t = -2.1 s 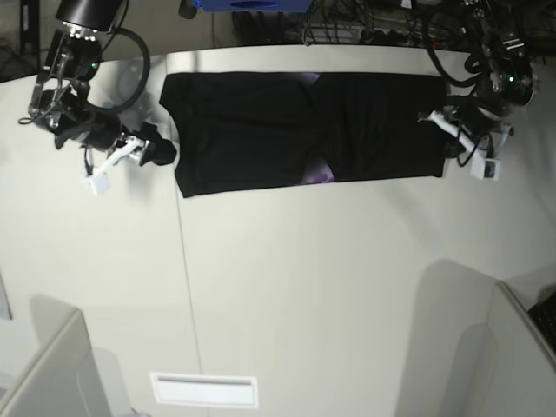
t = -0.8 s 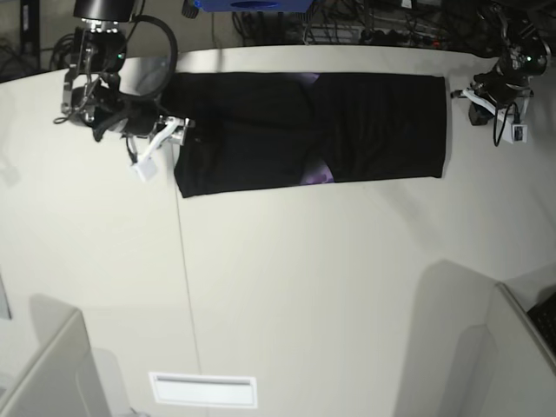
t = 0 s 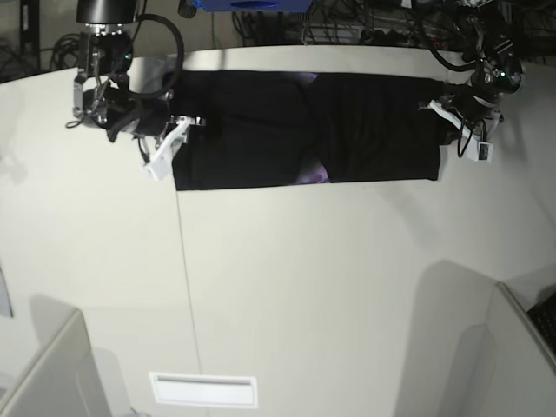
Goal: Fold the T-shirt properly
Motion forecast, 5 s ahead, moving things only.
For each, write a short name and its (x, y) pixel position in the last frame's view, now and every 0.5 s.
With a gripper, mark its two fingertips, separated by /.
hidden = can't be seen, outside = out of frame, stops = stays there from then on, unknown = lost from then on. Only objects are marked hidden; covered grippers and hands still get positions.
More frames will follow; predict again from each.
black T-shirt with sun print: (305, 129) (277, 146) (262, 164) (286, 167) (300, 168) (307, 168) (313, 167) (318, 166) stops
robot's left gripper: (437, 141)/(437, 141) (398, 159)/(398, 159) (369, 179)/(369, 179) (365, 183)/(364, 183) (366, 183)/(366, 183) (367, 182)/(366, 182) (368, 178)/(368, 178) (371, 175)/(371, 175) (371, 175)/(371, 175) (423, 176)/(423, 176) (499, 109)/(499, 109)
robot's right gripper: (215, 140)/(205, 138) (194, 156)/(192, 156) (179, 184)/(176, 184) (239, 183)/(236, 183) (278, 191)/(274, 191) (297, 196)/(294, 196) (308, 190)/(305, 190) (323, 186)/(320, 185) (343, 184)/(340, 183) (334, 177)/(331, 176) (343, 186)/(324, 182)

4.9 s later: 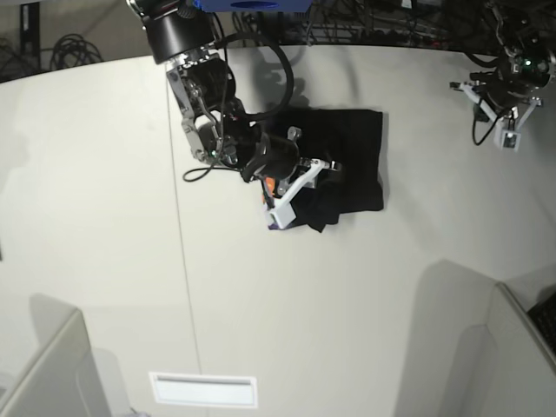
black T-shirt with sun print: (320, 166) (321, 166) (324, 165) (325, 164) (327, 165) (329, 165) (330, 166) (331, 166) (335, 163) (331, 154) (283, 151)
robot's left gripper: (476, 121)/(476, 121) (509, 111)/(509, 111) (509, 112)/(509, 112) (509, 112)/(509, 112) (509, 111)/(509, 111) (507, 114)/(507, 114) (460, 152)/(424, 145) (386, 177)/(349, 179) (369, 176)/(364, 176) (330, 187)/(326, 181) (268, 188)/(268, 180)
robot's right gripper: (336, 184)/(327, 182) (373, 184)/(350, 183) (416, 176)/(391, 184) (290, 177)/(290, 177) (324, 175)/(324, 175) (369, 232)/(369, 232) (267, 232)/(267, 232) (221, 209)/(221, 209) (175, 206)/(175, 206) (139, 176)/(139, 176) (104, 147)/(104, 147)

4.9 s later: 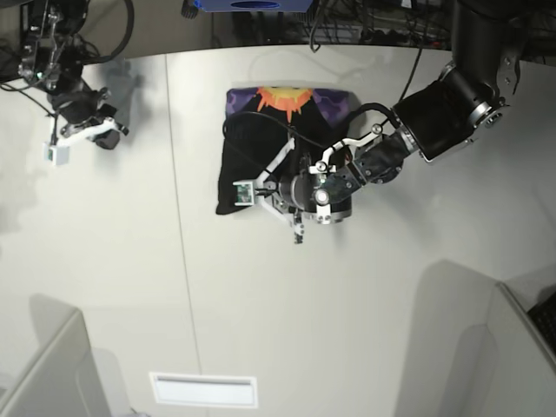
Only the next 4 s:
black T-shirt with sun print: (286, 150) (274, 155) (275, 156) (280, 156) stops
robot's left gripper: (273, 186)/(273, 179) (266, 191)/(265, 184) (266, 194)/(265, 182) (271, 248)/(266, 198) (361, 228)/(361, 228) (371, 62)/(371, 62) outside outside (350, 7)/(350, 7)
robot's right gripper: (108, 152)/(108, 152) (103, 148)/(103, 148) (104, 151)/(104, 151) (104, 150)/(104, 150) (111, 114)/(111, 114) (133, 33)/(133, 33) outside outside outside

